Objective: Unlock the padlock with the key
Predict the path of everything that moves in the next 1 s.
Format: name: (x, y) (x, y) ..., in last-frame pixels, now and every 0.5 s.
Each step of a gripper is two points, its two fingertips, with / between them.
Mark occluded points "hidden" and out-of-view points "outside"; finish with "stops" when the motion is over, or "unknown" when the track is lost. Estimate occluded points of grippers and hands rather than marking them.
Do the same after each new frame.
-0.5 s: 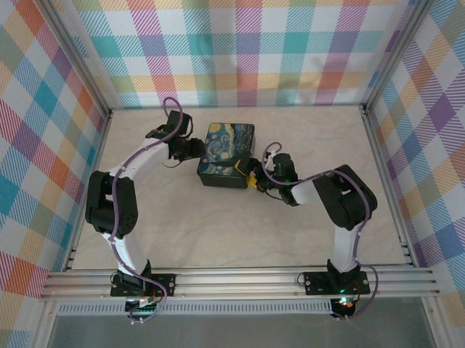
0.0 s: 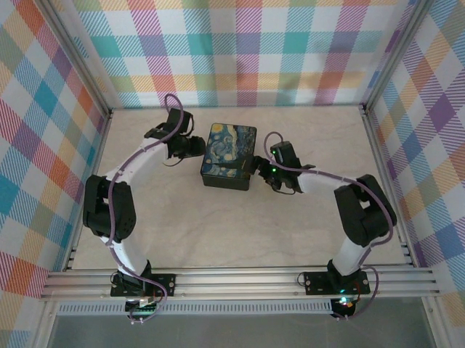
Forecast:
robot's left gripper: (192, 151)/(202, 149) (156, 170)/(181, 167) (152, 175)/(177, 175)
robot's right gripper: (245, 168)/(263, 178) (297, 166)/(322, 167) (307, 175)/(330, 176)

